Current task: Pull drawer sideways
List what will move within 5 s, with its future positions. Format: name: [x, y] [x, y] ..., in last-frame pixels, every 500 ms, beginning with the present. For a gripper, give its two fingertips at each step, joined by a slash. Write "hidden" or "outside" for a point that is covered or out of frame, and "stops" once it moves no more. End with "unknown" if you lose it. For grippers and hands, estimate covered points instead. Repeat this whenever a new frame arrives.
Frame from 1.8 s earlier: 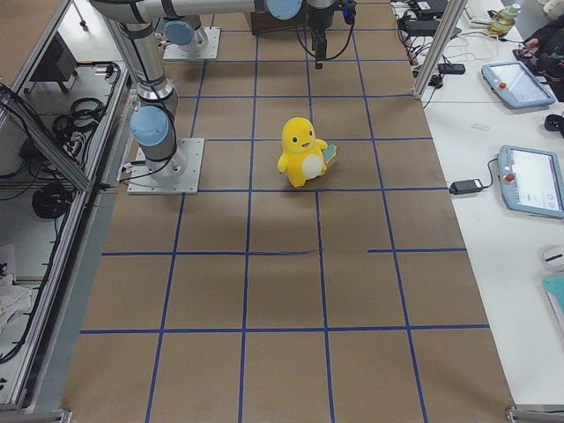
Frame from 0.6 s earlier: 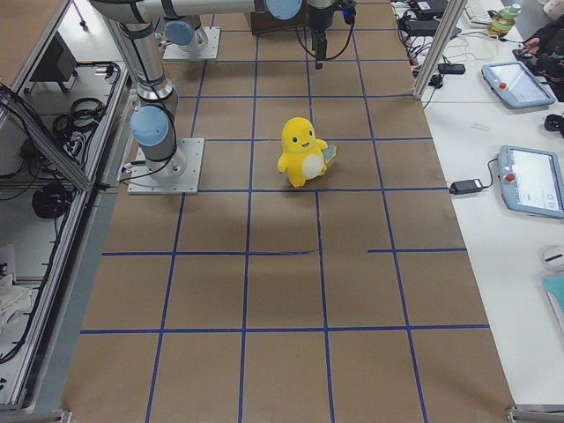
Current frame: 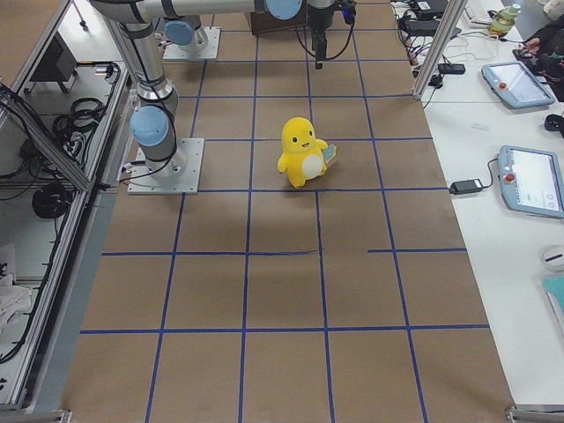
robot's left gripper: outside outside outside outside/[302, 1] outside/[304, 6] outside/[301, 9] outside/[300, 6] outside/[297, 6] outside/[294, 6] stops

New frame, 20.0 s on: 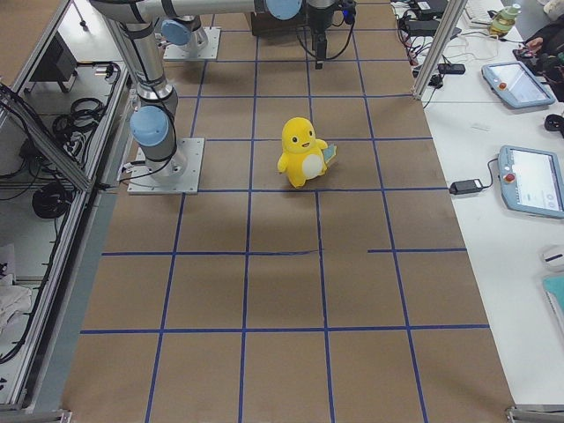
robot's left gripper: outside/[299, 3] [298, 0]/[298, 4] [298, 1]/[299, 5] [299, 2]/[299, 6] [299, 3]/[300, 7] [301, 3]/[301, 7] [302, 5]/[303, 9] [303, 6]/[304, 10] stops

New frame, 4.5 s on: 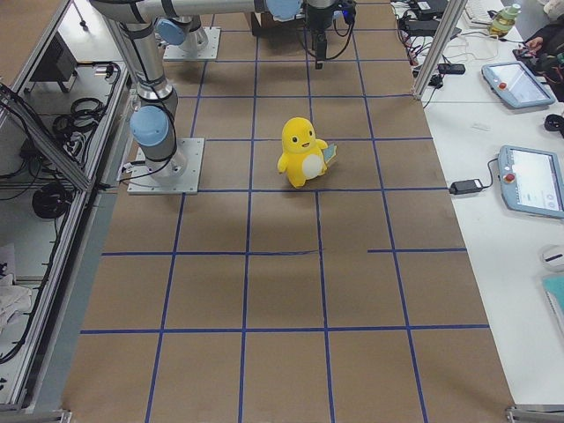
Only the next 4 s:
robot's left gripper: [304, 8]/[305, 12] [305, 10]/[306, 14] [305, 7]/[305, 11] outside/[309, 13] outside outside outside outside outside

